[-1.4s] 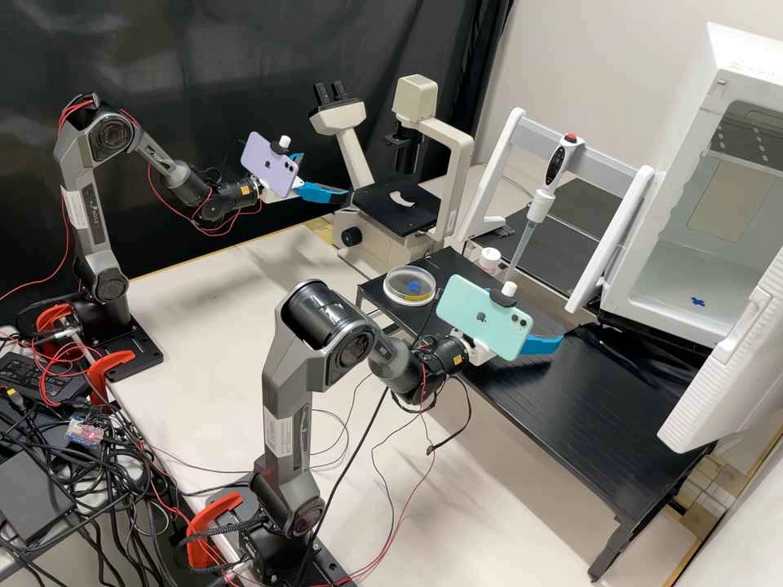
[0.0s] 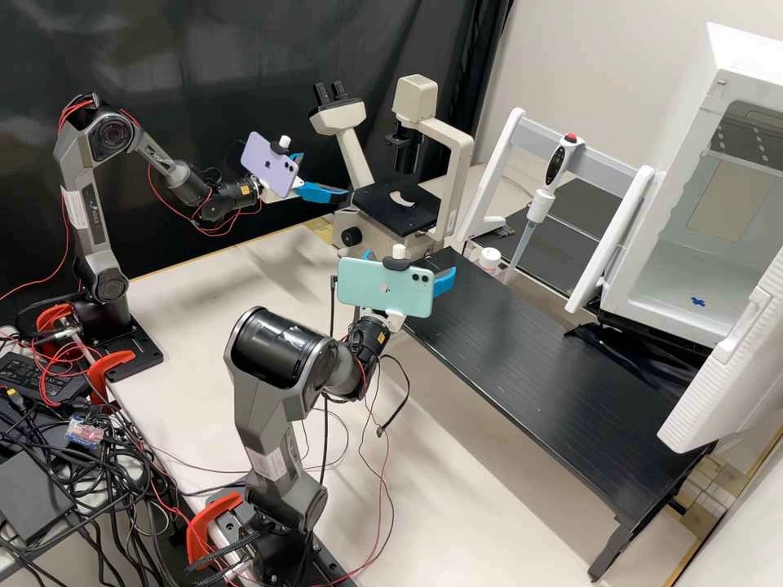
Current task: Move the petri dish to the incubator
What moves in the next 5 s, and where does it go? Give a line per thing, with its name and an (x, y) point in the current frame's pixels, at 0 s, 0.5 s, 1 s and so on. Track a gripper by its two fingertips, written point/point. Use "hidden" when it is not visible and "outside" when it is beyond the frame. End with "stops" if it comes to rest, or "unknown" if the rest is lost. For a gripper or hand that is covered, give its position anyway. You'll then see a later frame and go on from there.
clear petri dish with yellow contents: (410, 286) (410, 286) (410, 286) (410, 286) (411, 285) (438, 287) (543, 308) (640, 325) hidden hidden hidden
robot's right gripper: (455, 272)/(381, 253) (449, 297)/(378, 275) (437, 290)/(396, 277) (441, 289)/(400, 276) (442, 290)/(401, 276) (459, 295)/(418, 280) (556, 327)/(514, 302) (673, 339)/(631, 305) (729, 338)/(688, 302) (746, 330)/(707, 296) (739, 317)/(699, 286)

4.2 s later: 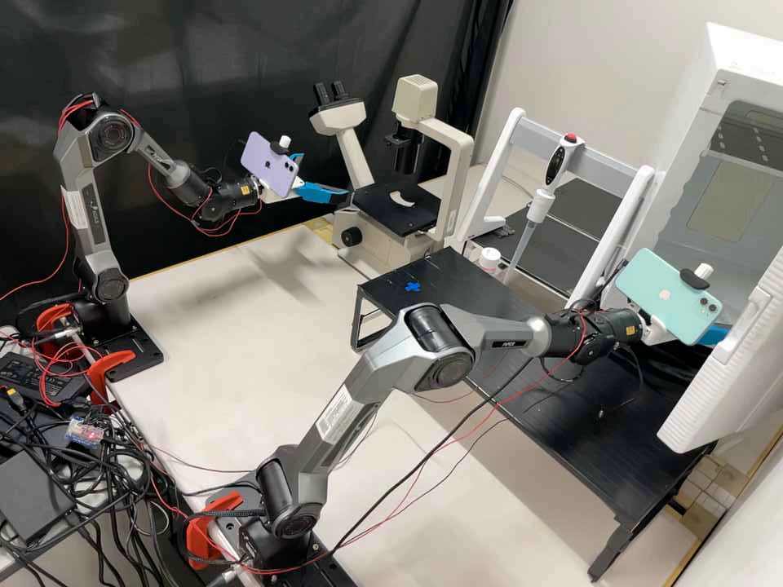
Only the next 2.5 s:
robot's right gripper: (738, 329)/(698, 294) (748, 327)/(708, 294) (734, 313)/(694, 283) (747, 326)/(679, 275) (738, 334)/(672, 281) (722, 349)/(654, 288)

